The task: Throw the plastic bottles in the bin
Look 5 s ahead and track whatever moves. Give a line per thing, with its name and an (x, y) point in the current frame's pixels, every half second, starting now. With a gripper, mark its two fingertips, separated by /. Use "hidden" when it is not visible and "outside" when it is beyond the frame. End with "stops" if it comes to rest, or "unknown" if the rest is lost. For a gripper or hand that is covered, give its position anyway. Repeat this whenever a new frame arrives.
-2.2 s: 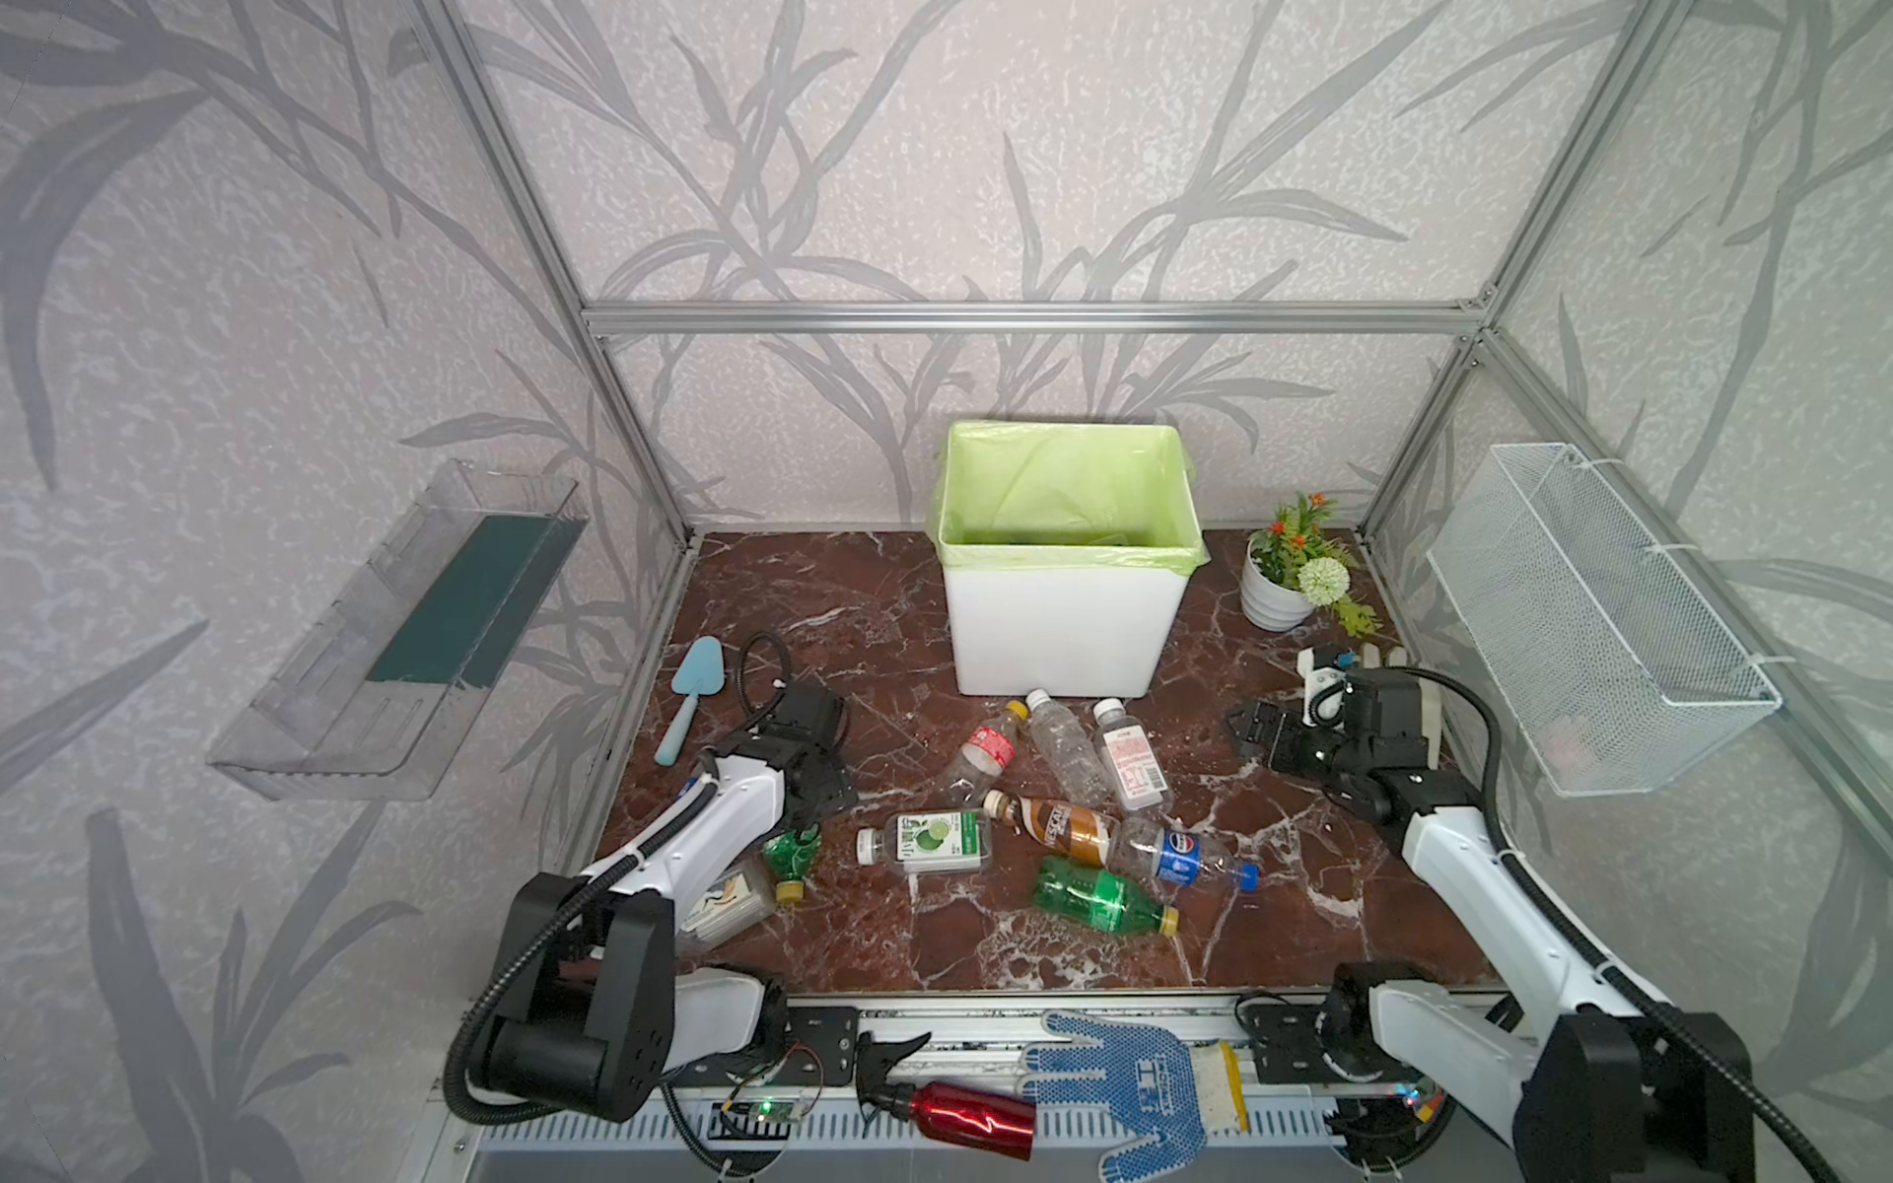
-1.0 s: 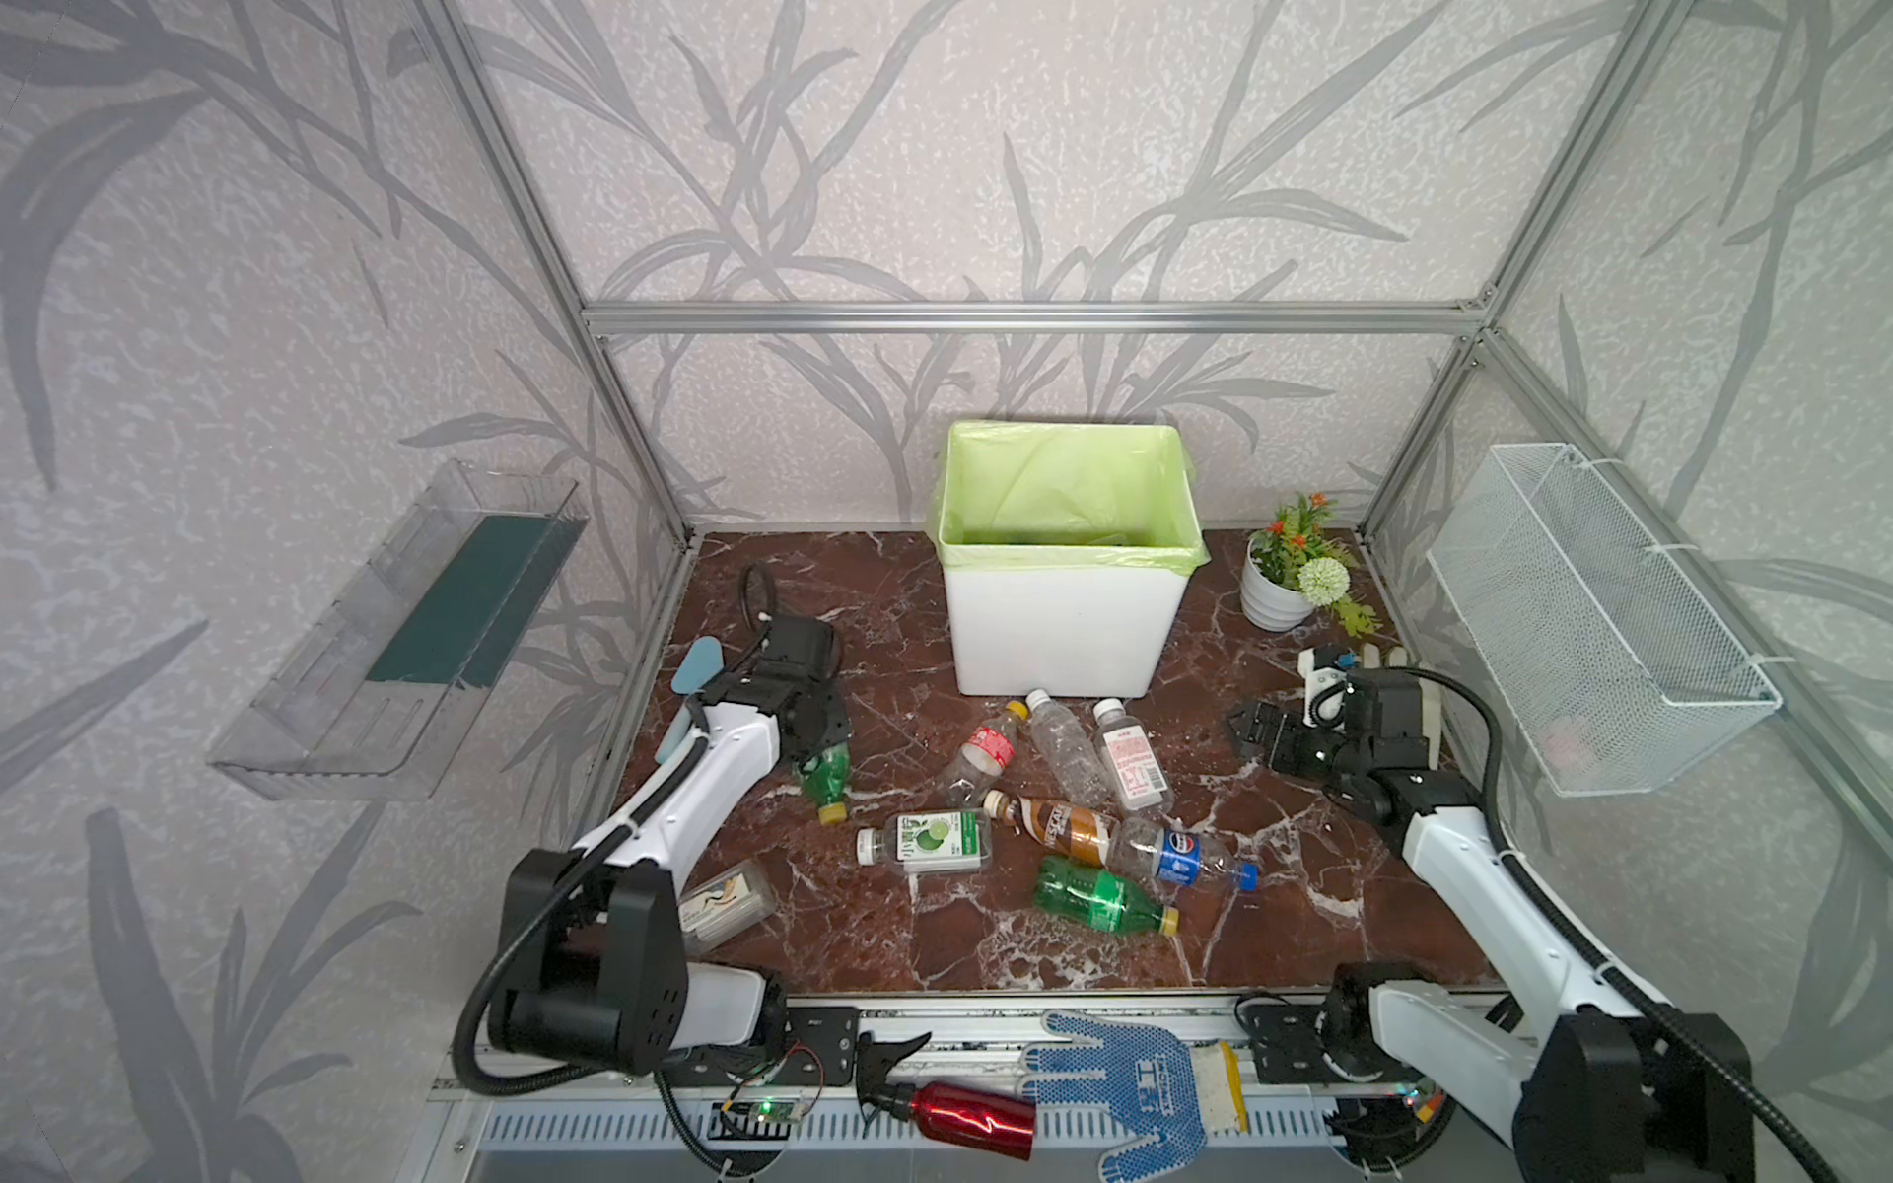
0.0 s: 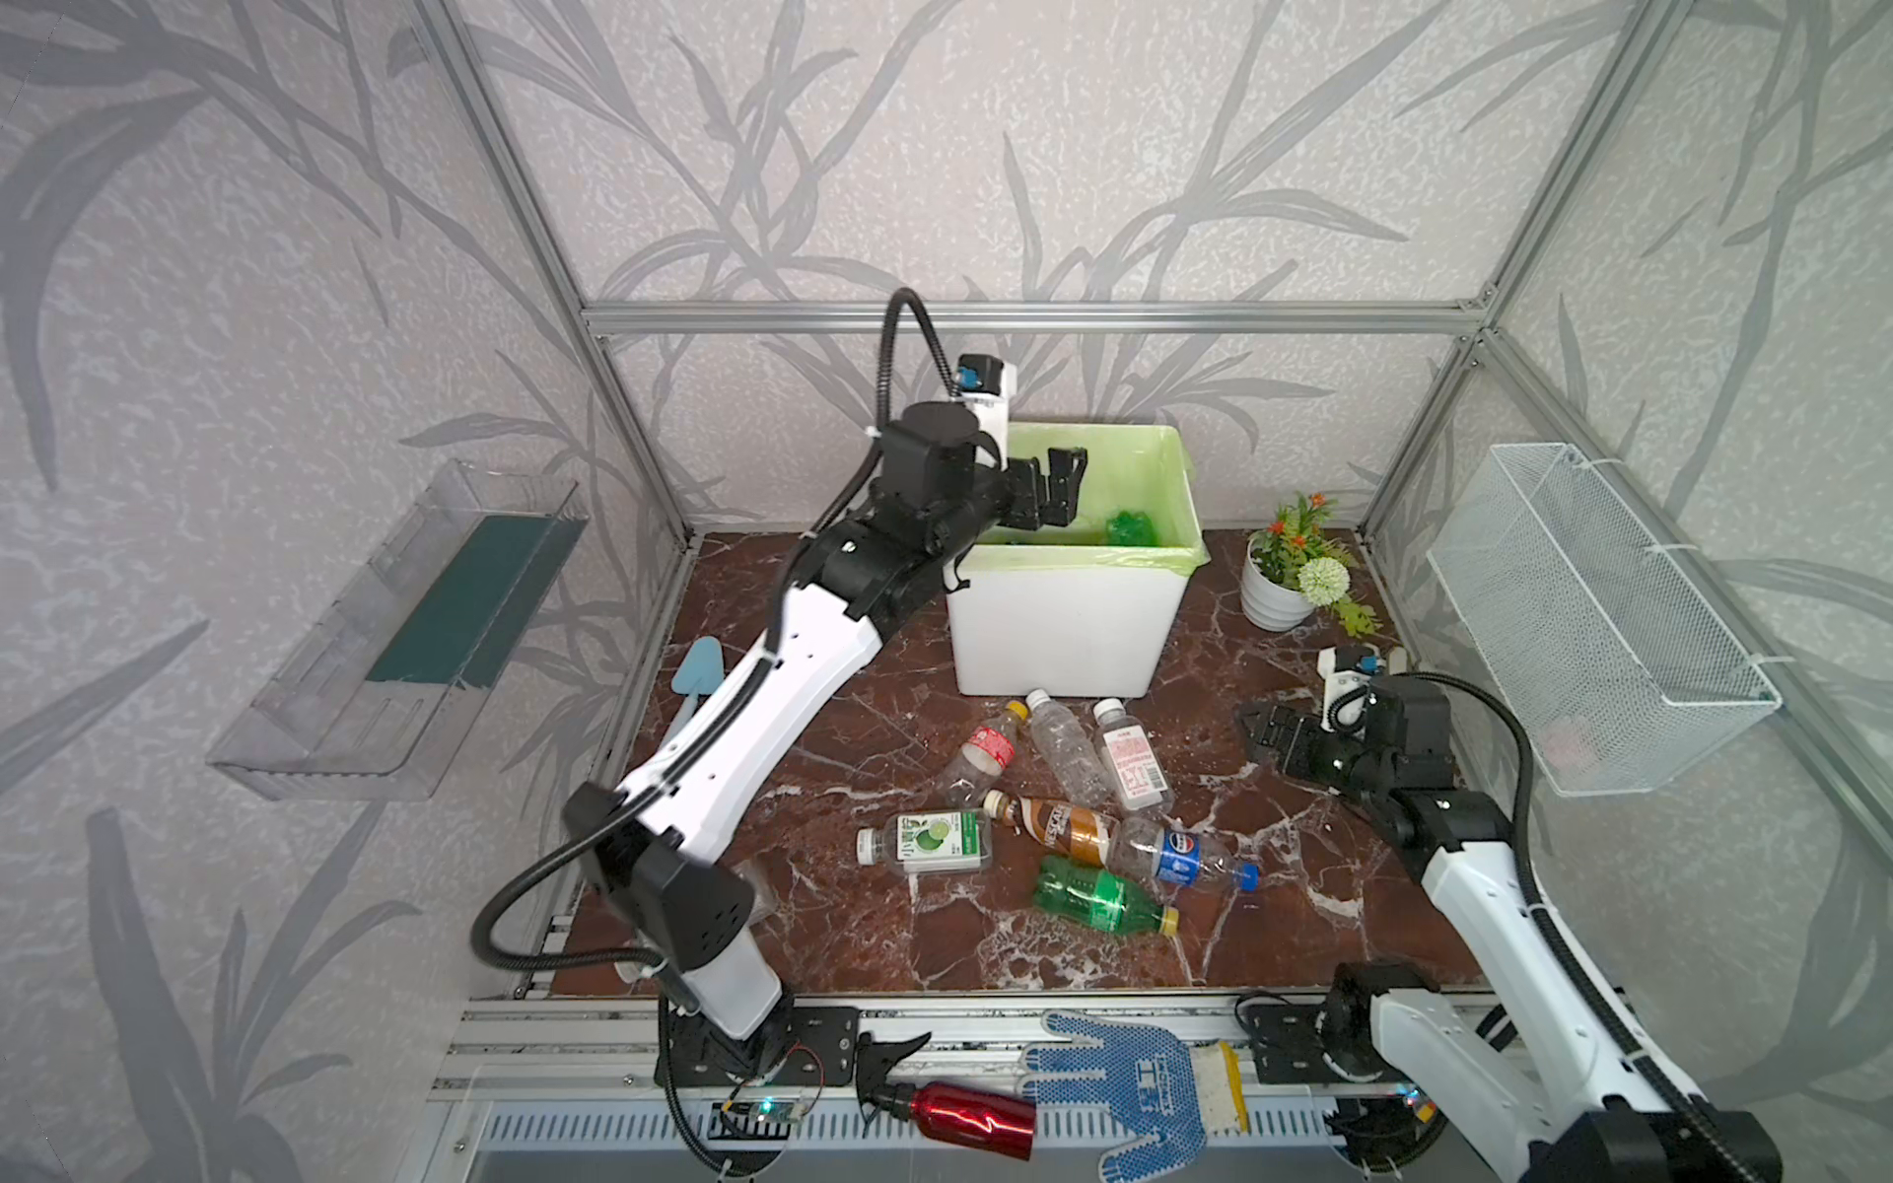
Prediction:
green bottle with yellow cap: (1103, 899) (1103, 899) (1103, 899) (1103, 899) (1102, 904) (1100, 914) (1092, 917) (1006, 657) (1156, 367) (1044, 529) (1044, 529)
robot's left gripper: (997, 441)/(1080, 450) (890, 475)/(982, 484) (771, 603)/(852, 581) (741, 671)/(813, 637) (743, 677)/(815, 642) (743, 682)/(814, 648) (738, 692)/(810, 657) (744, 699)/(816, 667) (781, 720)/(852, 696) (816, 704)/(892, 698) (891, 717)/(960, 732)
robot's right gripper: (1238, 715)/(1303, 733) (1242, 742)/(1301, 770) (1201, 754)/(1261, 760) (1077, 862)/(1120, 808) (1075, 927)/(1103, 864) (1065, 938)/(1087, 880) (1052, 933)/(1069, 884) (969, 660)/(1000, 604) (1114, 376)/(1172, 344) (1105, 404)/(1193, 368) (1178, 456)/(1266, 435)

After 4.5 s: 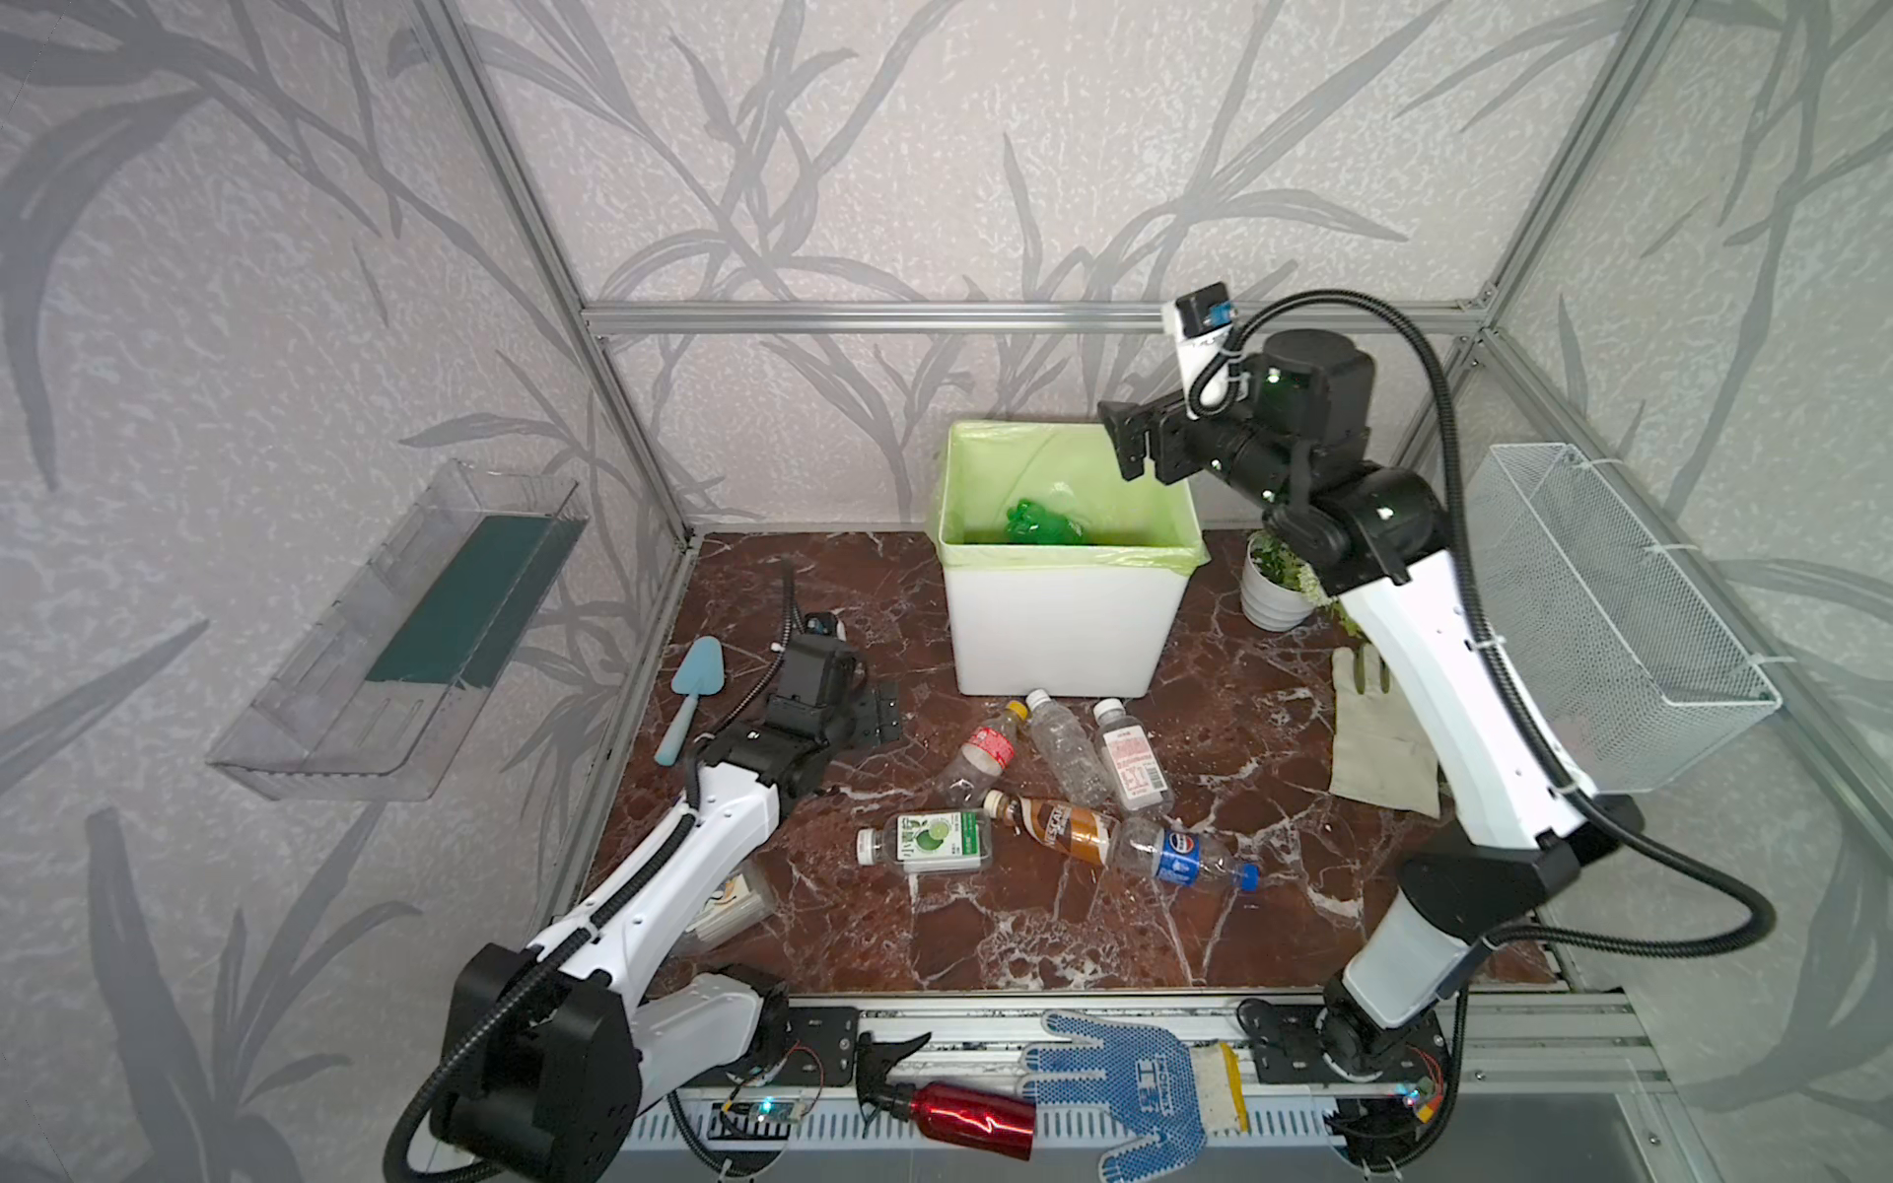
red-label bottle with yellow cap: (985, 751) (985, 751) (985, 751) (971, 745) (935, 711) (821, 566) (867, 519) (1020, 536) (1071, 541) stops
robot's left gripper: (816, 704)/(892, 698) (891, 717)/(960, 732) (944, 735)/(1005, 755) (941, 749)/(993, 767) (922, 743)/(960, 753) (825, 665)/(867, 661) (900, 396)/(958, 396) (922, 424)/(1019, 444) (854, 547)/(945, 555) (738, 655)/(822, 630) (715, 727)/(794, 690)
robot's right gripper: (1105, 404)/(1193, 368) (1178, 456)/(1266, 435) (1271, 622)/(1349, 637) (1274, 688)/(1344, 713) (1271, 698)/(1339, 725) (1269, 696)/(1336, 723) (1271, 683)/(1335, 711) (1272, 682)/(1335, 709) (1233, 694)/(1291, 713) (1011, 764)/(1062, 712) (921, 885)/(935, 803)

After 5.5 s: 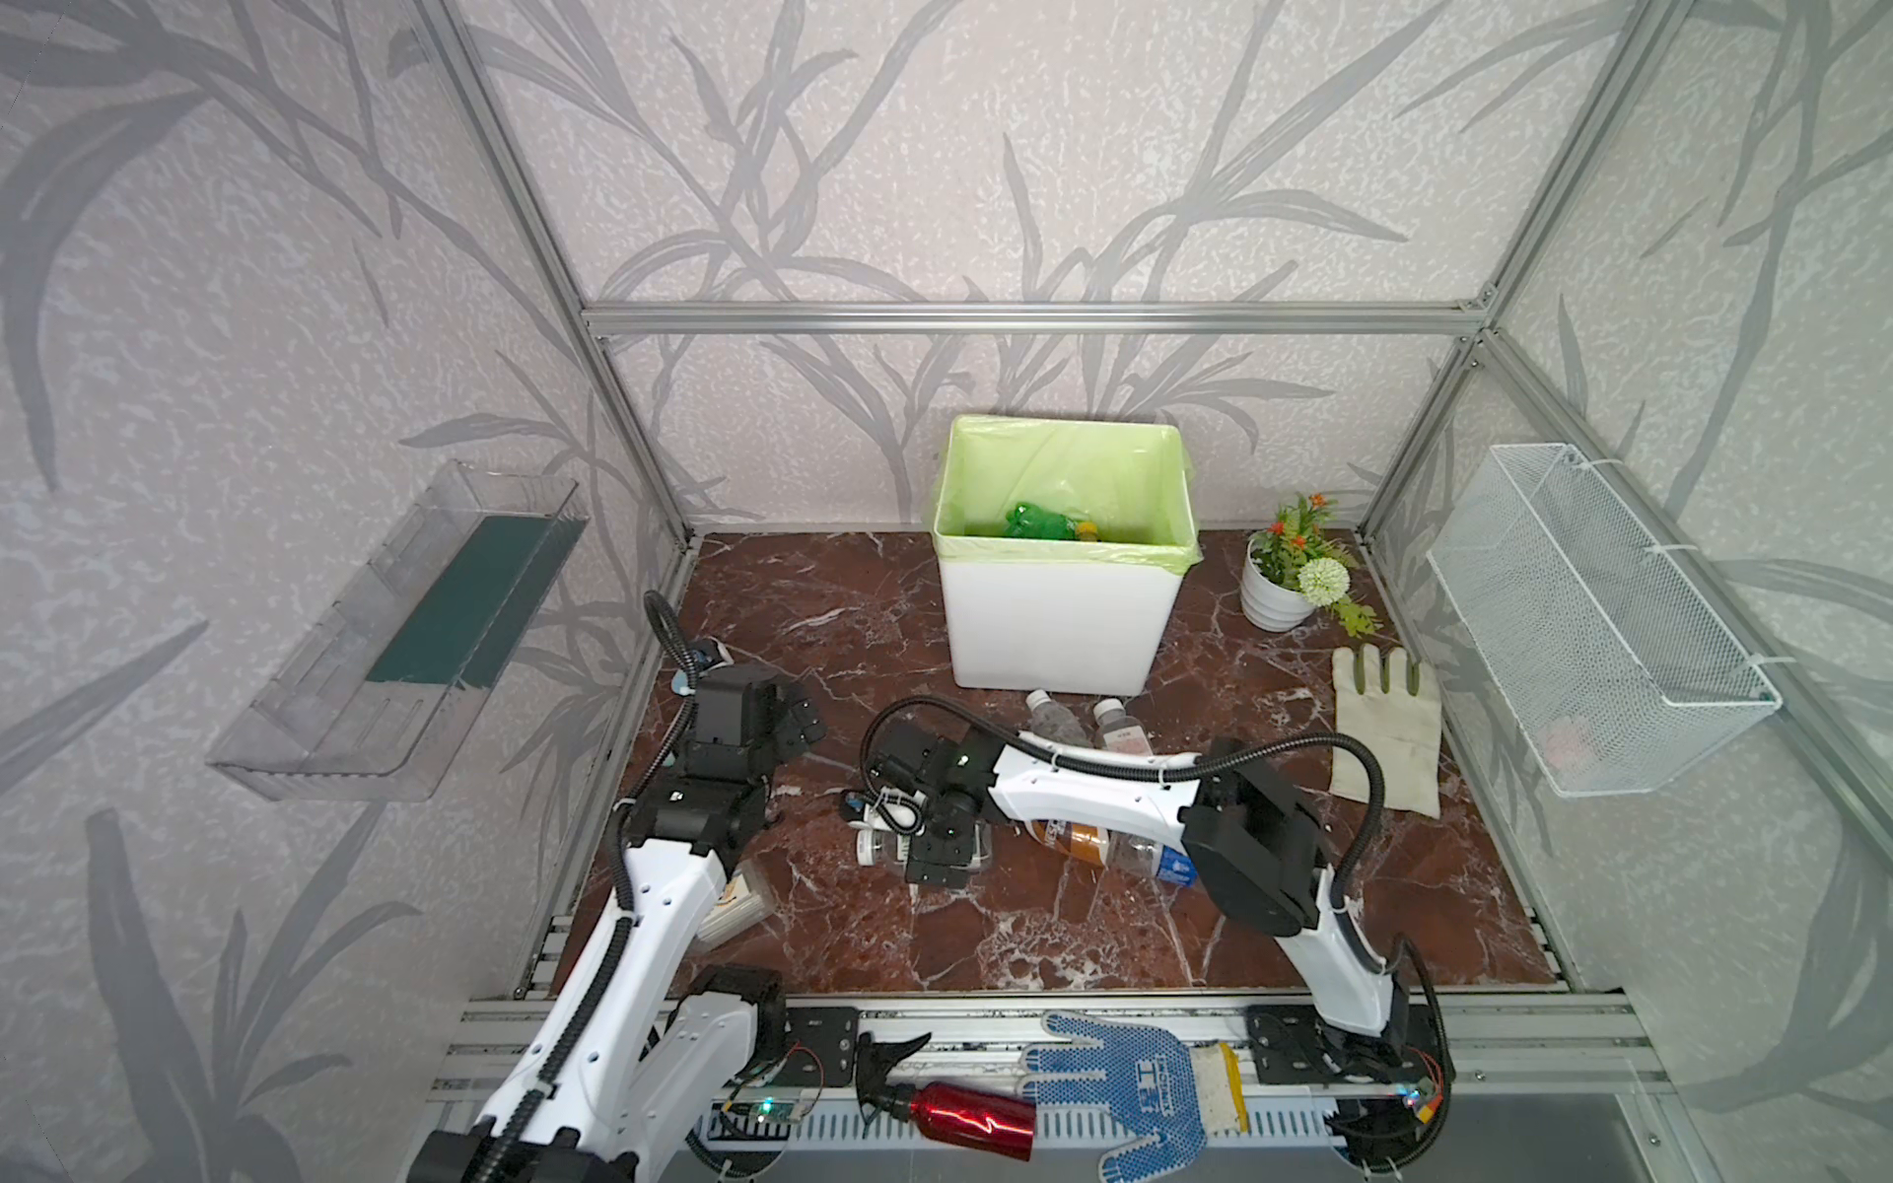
square bottle with green and white label: (926, 843) (926, 840) (926, 688) (1100, 447) (1024, 503) (1017, 531) stops
robot's left gripper: (718, 733)/(795, 696) (718, 736)/(795, 699) (721, 742)/(797, 705) (742, 746)/(814, 710) (741, 746)/(814, 711) (718, 745)/(793, 707) (675, 738)/(755, 708) (653, 749)/(735, 760) (678, 781)/(745, 796) (693, 785)/(750, 798) (716, 770)/(750, 776)
robot's right gripper: (924, 877)/(931, 798) (927, 870)/(930, 818) (905, 780)/(918, 725) (1119, 437)/(1188, 376) (1032, 500)/(1100, 458) (1187, 414)/(1288, 379) (1217, 602)/(1291, 602) (1243, 656)/(1306, 675) (1253, 652)/(1312, 674) stops

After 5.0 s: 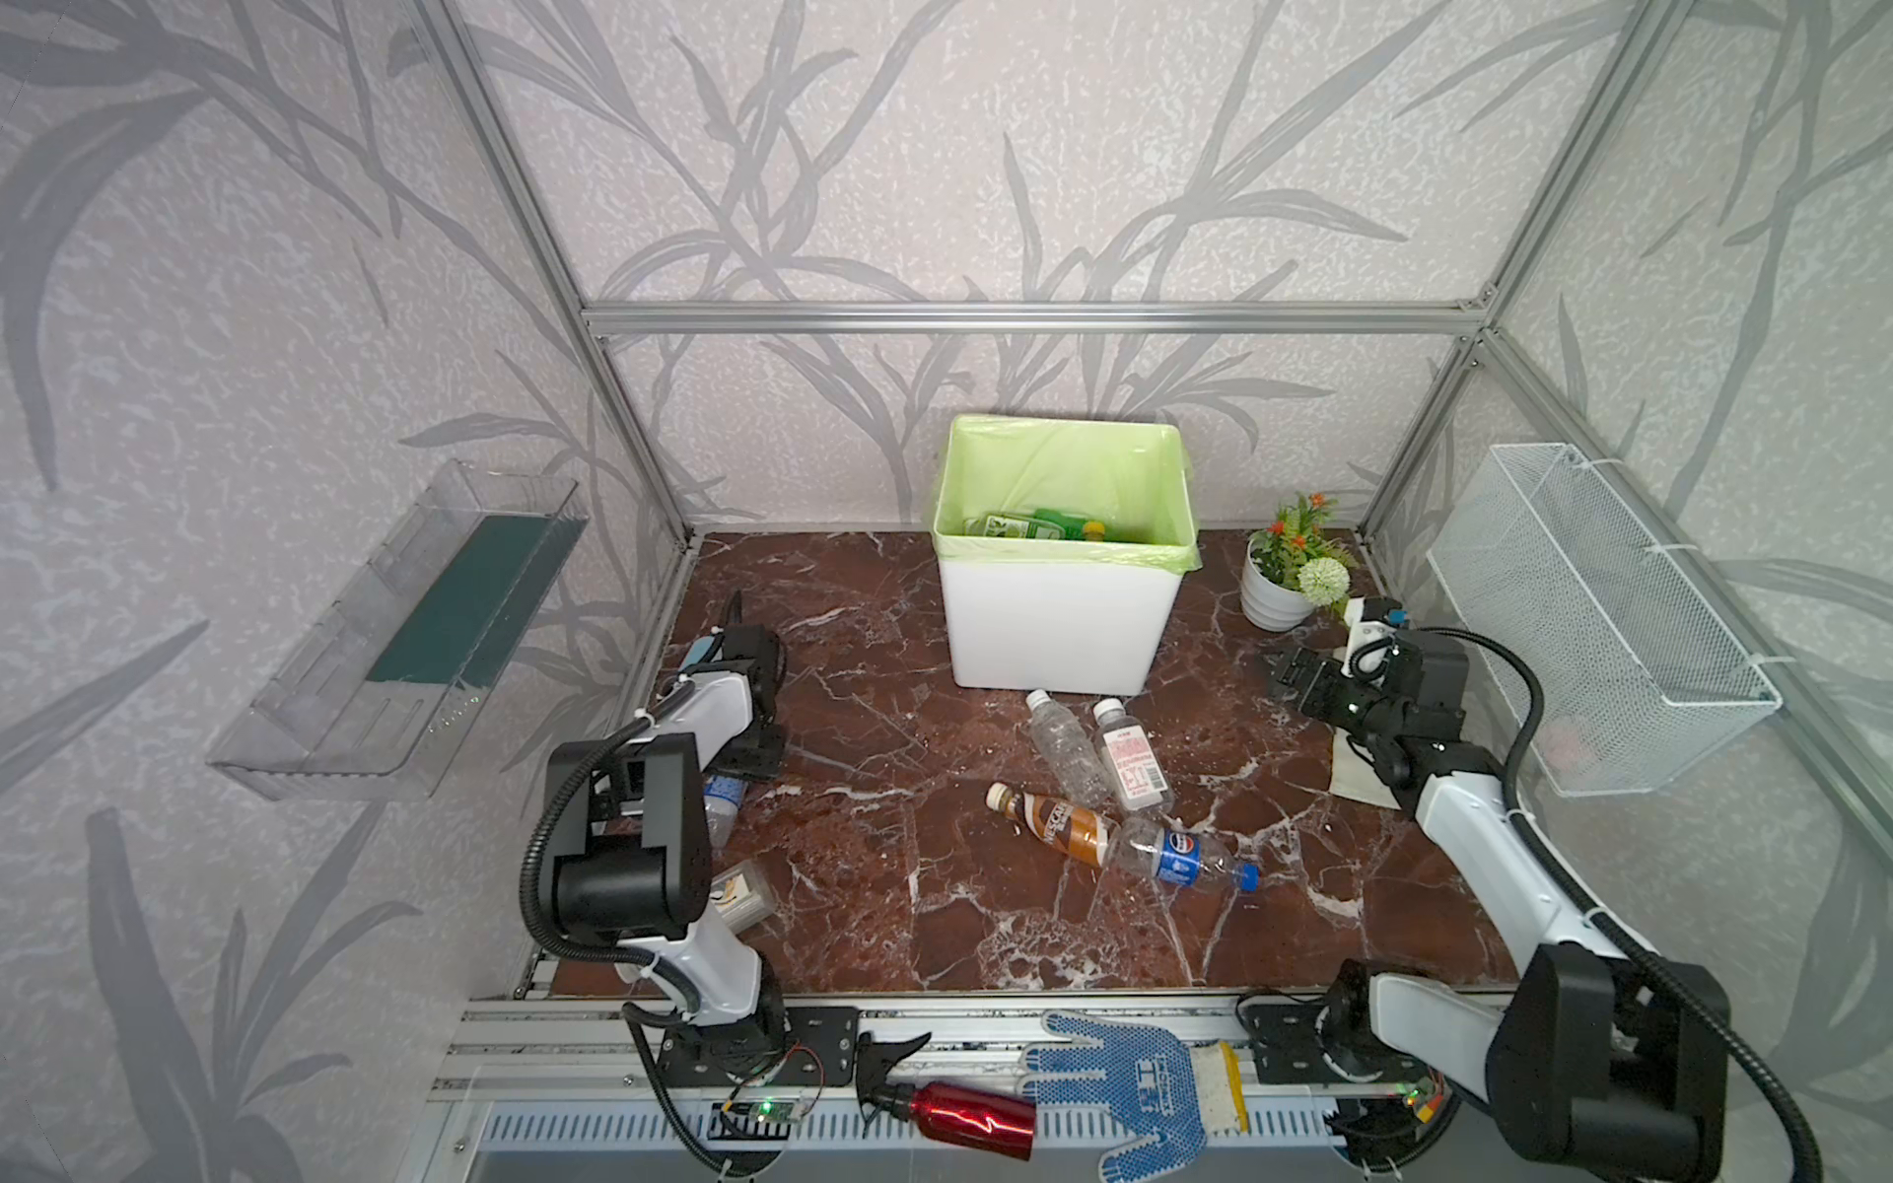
small blue-label water bottle: (722, 796) (725, 594) (835, 359) (1082, 532) stops
clear bottle with green neck band: (704, 917) (704, 917) (704, 917) (704, 917) (704, 917) (704, 917) (704, 917) (704, 917) (704, 915) (706, 894) (717, 842)
robot's left gripper: (717, 767)/(751, 774) (705, 578)/(740, 575) (848, 333)/(888, 333) (987, 410)/(1076, 432) (752, 557)/(848, 525) (637, 659)/(725, 606) (652, 803)/(707, 721) (683, 917)/(702, 824) (685, 936)/(692, 847) (697, 911)/(705, 835) (722, 861)/(735, 813)
robot's right gripper: (1258, 652)/(1317, 674) (1266, 649)/(1325, 673) (1277, 639)/(1334, 664) (1270, 651)/(1324, 677) (1262, 655)/(1315, 683) (1185, 664)/(1239, 659) (1106, 677)/(1163, 648) (1129, 682)/(1189, 657) (1130, 693)/(1189, 669) (1131, 690)/(1192, 668) (1144, 685)/(1207, 667)

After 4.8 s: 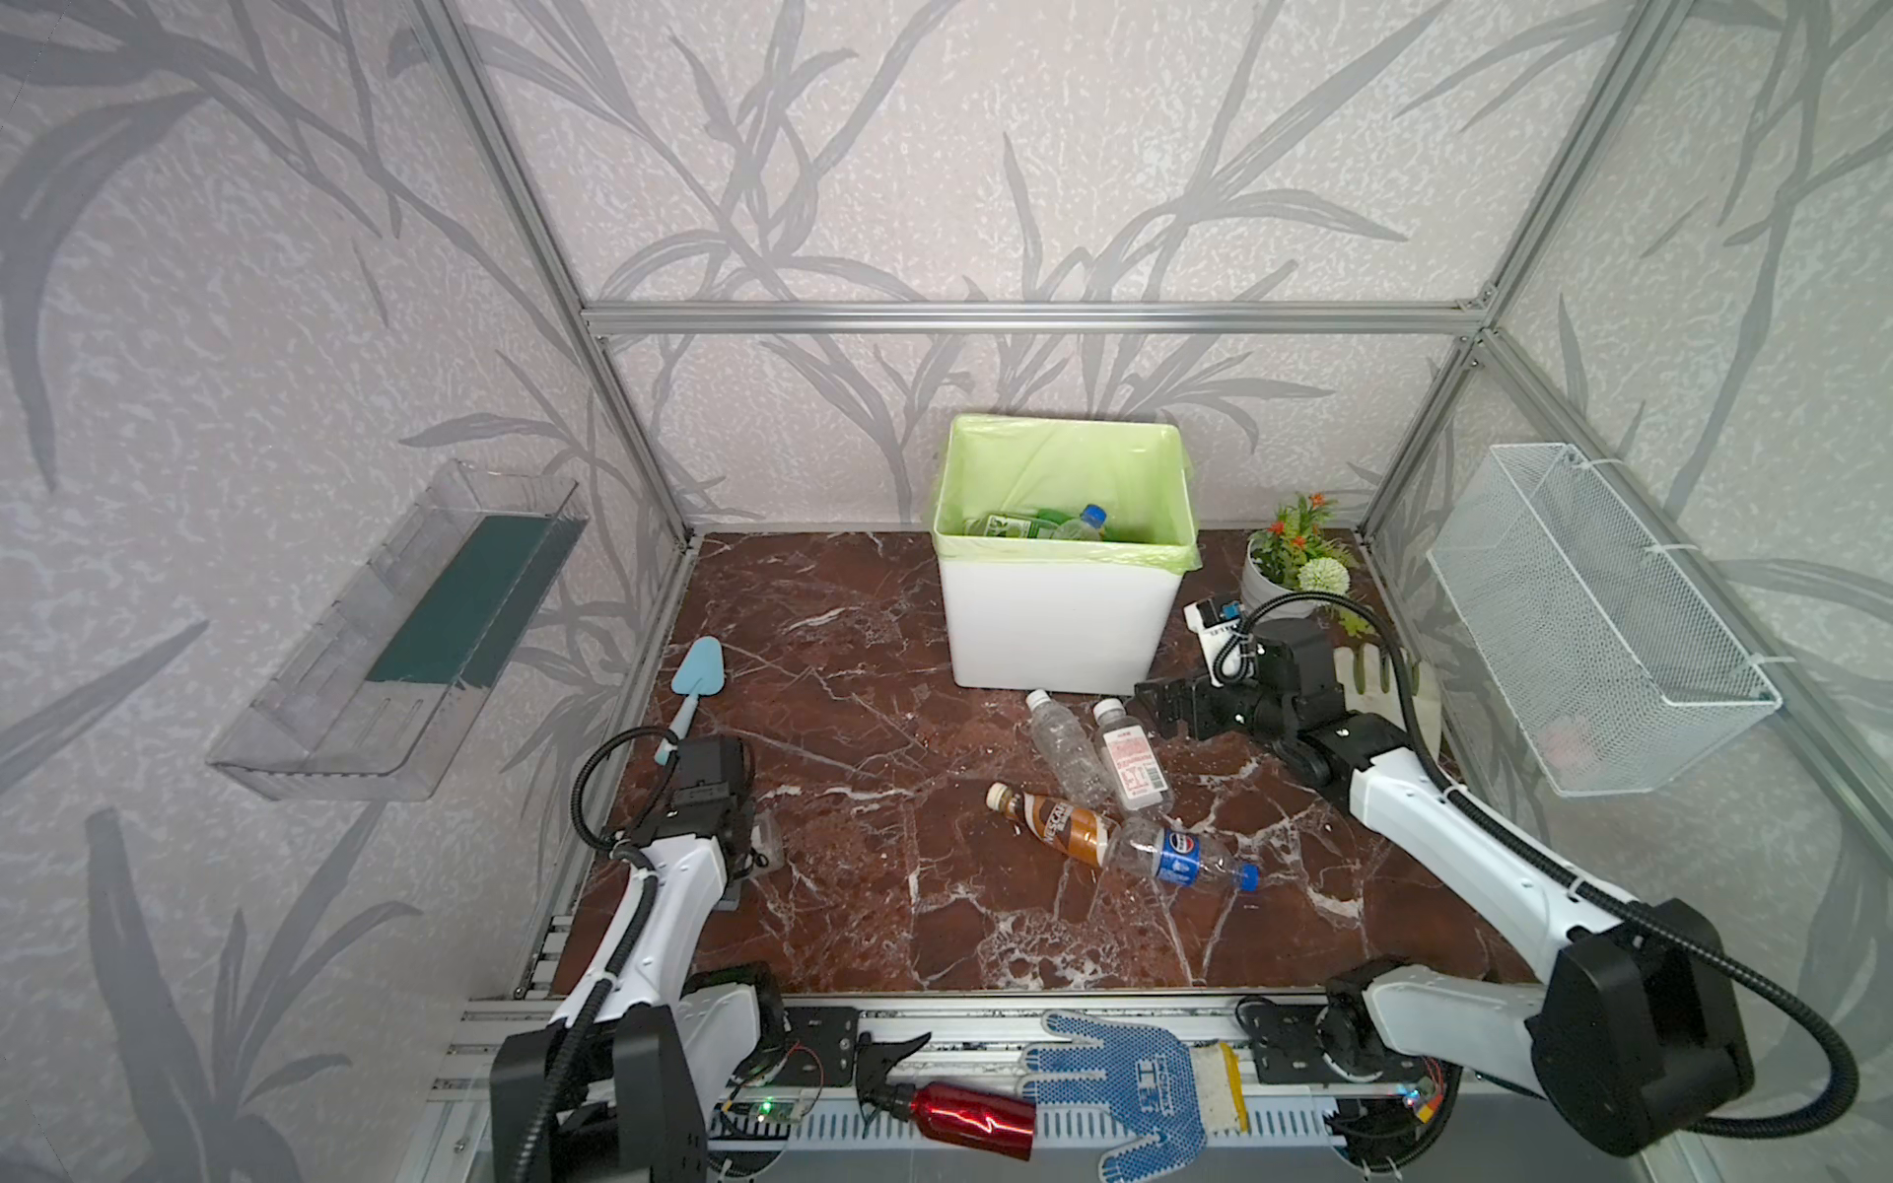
clear bottle with green neck band: (710, 870) (727, 801) (731, 602) (886, 411) (1129, 503) (1124, 535) stops
blue-label bottle with blue cap: (1186, 858) (1186, 858) (1186, 858) (1186, 858) (1186, 858) (1186, 858) (1186, 858) (1186, 858) (1186, 858) (1180, 841) (1210, 693)
robot's left gripper: (710, 888)/(722, 824) (740, 835)/(755, 794) (674, 580)/(697, 544) (943, 348)/(996, 325) (964, 378)/(1053, 379) (911, 508)/(994, 509) (779, 630)/(856, 604) (743, 660)/(814, 625) (748, 666)/(816, 628) stops
robot's right gripper: (1137, 688)/(1199, 669) (1152, 679)/(1217, 663) (1216, 665)/(1286, 666) (1236, 665)/(1303, 674) (1245, 674)/(1314, 684) (1239, 690)/(1301, 708) (1158, 772)/(1224, 749) (1150, 844)/(1186, 785) (1160, 884)/(1182, 824) (1167, 878)/(1182, 835) (1150, 725)/(1173, 687)

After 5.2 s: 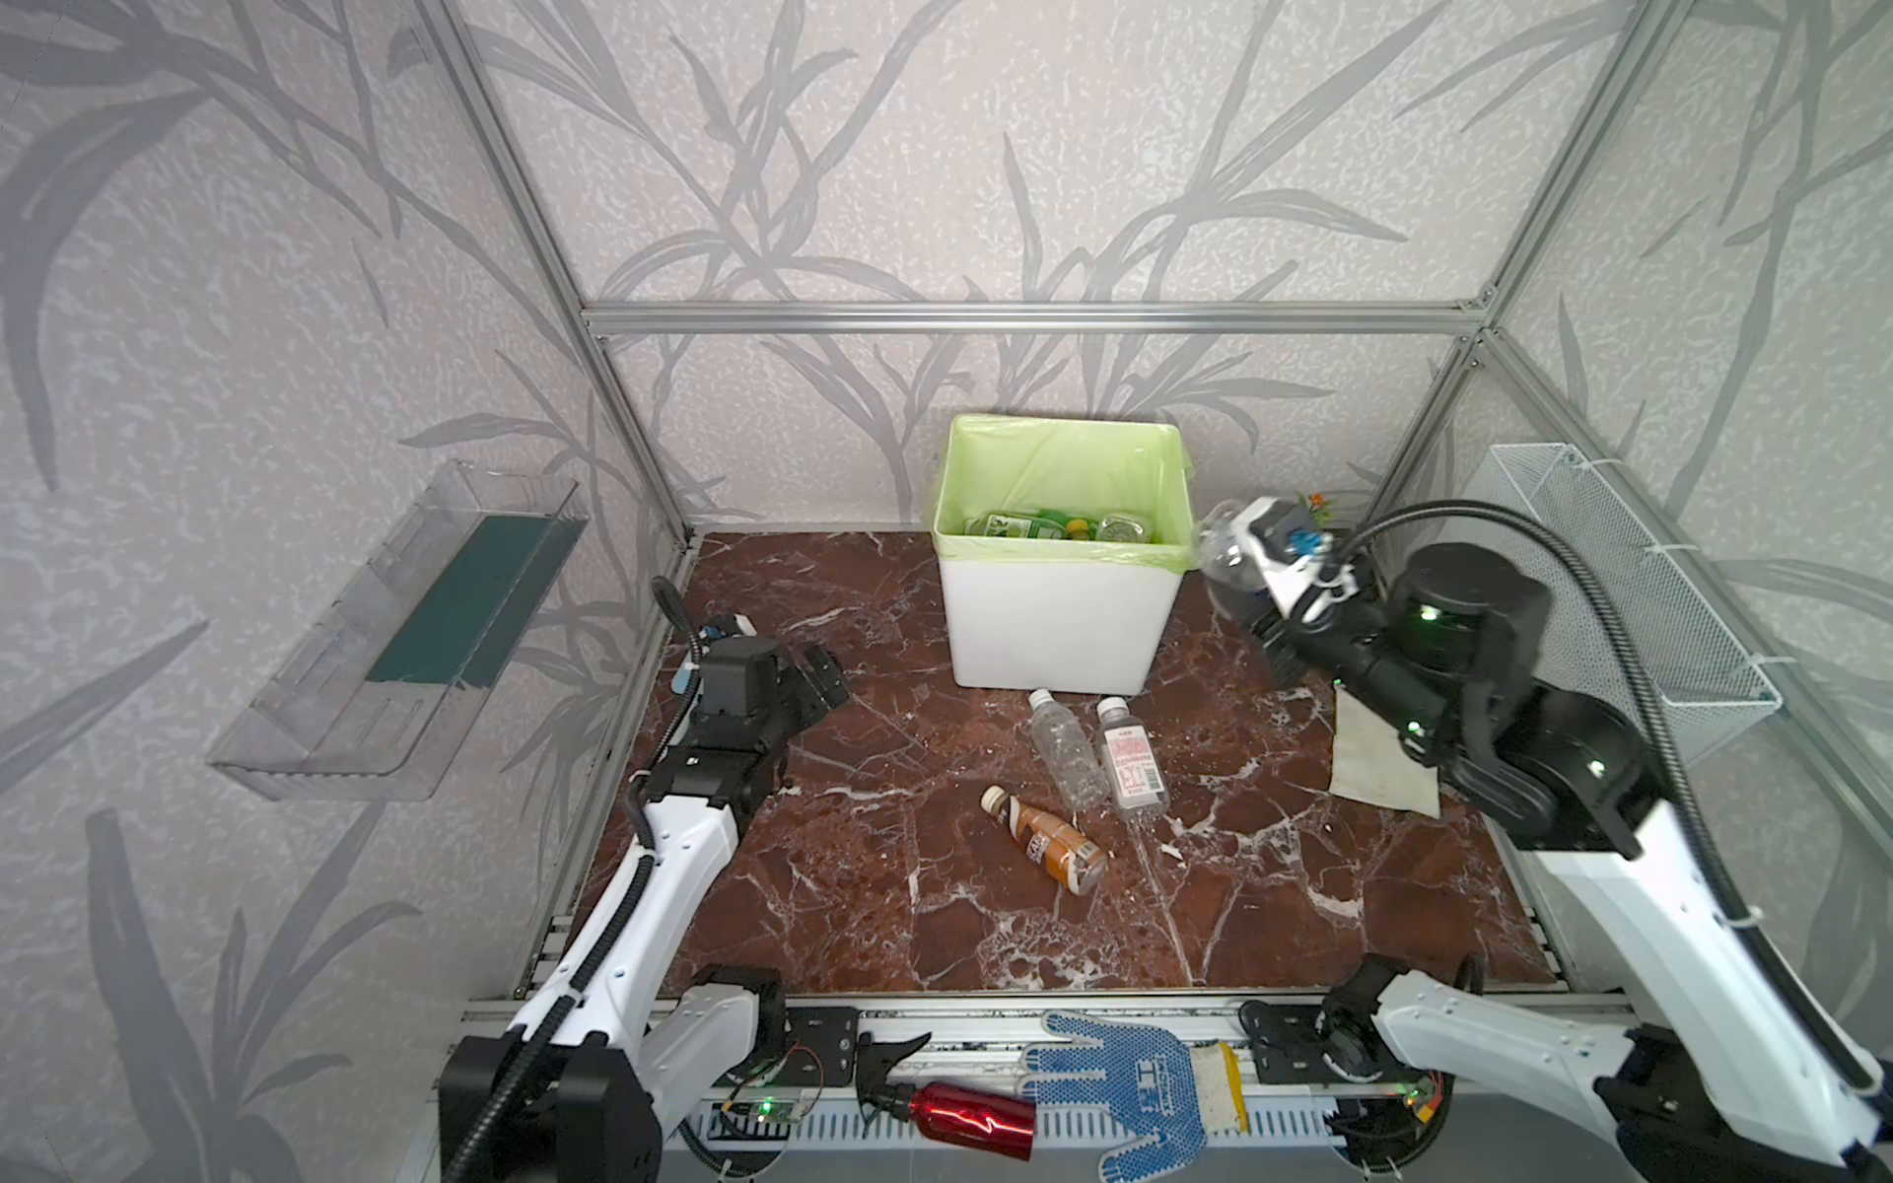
green bottle with yellow cap: (1053, 529) (1053, 529) (1053, 529) (1053, 529) (1053, 529) (1053, 529) (1053, 529) (1043, 545) (1026, 571) stops
square bottle with green and white label: (1017, 532) (1017, 532) (1017, 532) (1017, 532) (1017, 532) (1017, 532) (1017, 532) (1007, 549) (991, 577) stops
blue-label bottle with blue cap: (1248, 571) (1223, 478) (1014, 535) (1014, 535) (1014, 535) (1014, 535) (1014, 535) (1005, 554) (988, 586) stops
brown coffee bottle: (1044, 840) (1040, 847) (1038, 849) (1038, 849) (1038, 849) (1038, 811) (900, 604) (907, 509) (1074, 565) stops
clear unlabelled bottle with white cap: (1068, 751) (1068, 751) (1068, 751) (1068, 751) (1068, 751) (1068, 751) (1068, 751) (1069, 766) (1071, 790) stops
robot's left gripper: (770, 698)/(833, 658) (830, 738)/(892, 701) (879, 799)/(942, 757) (957, 838)/(1017, 790) (1014, 869)/(1064, 821) (1044, 847)/(1068, 820) (925, 629)/(953, 606) (980, 395)/(1043, 379) (959, 426)/(1061, 438) (877, 557)/(969, 566) (749, 701)/(840, 684)
robot's right gripper: (1210, 578)/(1252, 543) (1087, 426)/(1149, 394) (1197, 422)/(1297, 388) (1263, 615)/(1346, 615) (1267, 666)/(1347, 671) (1262, 672)/(1341, 677) (1260, 676)/(1337, 684) (1269, 676)/(1345, 690) (1266, 682)/(1333, 699) (1145, 724)/(1213, 729) (1107, 741)/(1173, 740)

